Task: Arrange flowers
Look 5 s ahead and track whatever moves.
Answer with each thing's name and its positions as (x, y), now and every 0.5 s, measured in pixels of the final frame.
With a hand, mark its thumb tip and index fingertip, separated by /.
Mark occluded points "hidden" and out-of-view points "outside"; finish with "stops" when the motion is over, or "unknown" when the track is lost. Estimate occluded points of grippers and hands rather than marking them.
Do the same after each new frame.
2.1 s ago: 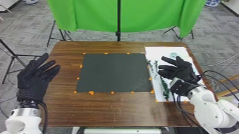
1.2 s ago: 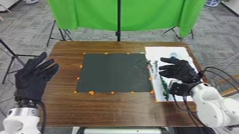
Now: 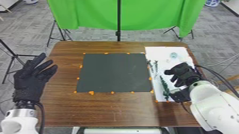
dark green fern leaf: (165, 89) (165, 89) (165, 89) (165, 89) (165, 89) (165, 89) (164, 88) (164, 87) (165, 84) (171, 75) (142, 70)
left robot hand: (30, 61)/(44, 54) (28, 61)/(42, 54) (28, 60)/(43, 54) (28, 60)/(43, 53) (29, 59)/(43, 52) (29, 59)/(44, 53) (29, 59)/(44, 53) (29, 59)/(44, 52) (29, 58)/(43, 52) (27, 58)/(42, 50) (26, 54)/(42, 47)
right robot hand: (170, 71)/(165, 73) (172, 82)/(167, 83) (170, 86)/(165, 88) (167, 90)/(163, 92) (165, 93)/(160, 94) (166, 94)/(160, 93) (167, 94)/(162, 93) (167, 94)/(163, 92) (168, 92)/(165, 90) (173, 83)/(169, 82) (145, 76)/(140, 74)

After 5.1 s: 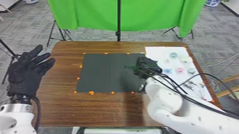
dark green fern leaf: (136, 69) hidden hidden hidden (99, 83) (97, 83) (95, 83) (94, 82) stops
left robot hand: (25, 53)/(41, 46) (36, 43)/(52, 36) (46, 32)/(63, 27) (55, 23)/(72, 19) (56, 24)/(72, 19) (55, 25)/(72, 20) (55, 26)/(72, 21) (46, 29)/(63, 24) (34, 36)/(52, 30) (29, 44)/(46, 38) (26, 48)/(42, 41)
right robot hand: (139, 74)/(134, 73) (126, 76)/(122, 74) (114, 78)/(111, 76) (104, 80)/(101, 77) (103, 82)/(100, 80) (102, 83)/(98, 80) (101, 83)/(97, 81) (100, 80)/(94, 78) (110, 68)/(103, 68) (142, 59)/(136, 61) (171, 67)/(166, 68)

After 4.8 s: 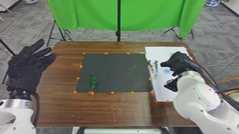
yellow-green branching sprig: hidden hidden (195, 89) (195, 89) (195, 89) (194, 89) (189, 90) (188, 79) (155, 70) (127, 71) (103, 73)
left robot hand: (26, 47)/(43, 40) (26, 48)/(42, 41) (25, 49)/(41, 42) (26, 49)/(42, 42) (27, 50)/(44, 43) (28, 50)/(44, 43) (28, 49)/(44, 43) (27, 49)/(44, 42) (22, 47)/(40, 40) (28, 43)/(45, 36) (33, 37)/(51, 30)
right robot hand: (166, 64)/(161, 65) (179, 72)/(174, 73) (192, 81)/(187, 82) (197, 87)/(191, 88) (195, 91)/(190, 92) (195, 93)/(189, 94) (195, 93)/(193, 92) (196, 84)/(193, 82) (165, 74)/(162, 71) (136, 74)/(133, 71) (112, 74)/(109, 72)

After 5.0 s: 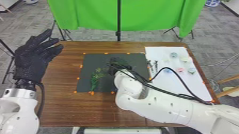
yellow-green branching sprig: (103, 73) (103, 75) (102, 77) (102, 78) stops
right robot hand: (112, 74)/(109, 72) (112, 78)/(108, 76) (111, 79)/(107, 77) (111, 78)/(106, 75) (116, 79)/(111, 76) (116, 81)/(111, 78) (114, 82)/(108, 81) (110, 83)/(104, 82) (107, 82)/(101, 81) (105, 83)/(100, 83) (109, 83)/(104, 82)

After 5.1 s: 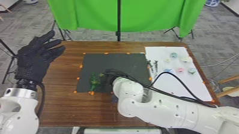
left robot hand: (36, 37)/(54, 32) (36, 38)/(53, 32) (35, 39)/(52, 34) (33, 40)/(50, 34) (32, 39)/(50, 33) (31, 39)/(49, 33) (31, 39)/(49, 33) (30, 40)/(48, 34) (30, 42)/(48, 36) (32, 44)/(49, 39) (34, 45)/(50, 39)
right robot hand: (110, 83)/(105, 81) (111, 80)/(106, 77) (106, 77)/(100, 77) (118, 78)/(113, 78) (118, 85)/(113, 85) (115, 89)/(110, 89) (113, 90)/(108, 91) (112, 88)/(107, 89) (126, 80)/(121, 81) (149, 70)/(144, 71) (152, 70)/(147, 70)

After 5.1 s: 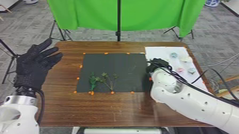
dark forked sprig: (153, 68) (153, 67) (153, 66) (153, 66) (153, 66) (153, 66) (153, 66) (153, 66) (153, 66) (152, 63) (142, 58)
right robot hand: (151, 70)/(146, 70) (154, 70)/(151, 69) (156, 68)/(153, 66) (156, 62)/(152, 61) (155, 66)/(150, 65) (154, 69)/(150, 68) (155, 69)/(152, 67) (155, 69)/(152, 67) (155, 69)/(152, 67) (154, 66)/(151, 64) (146, 63)/(142, 60)

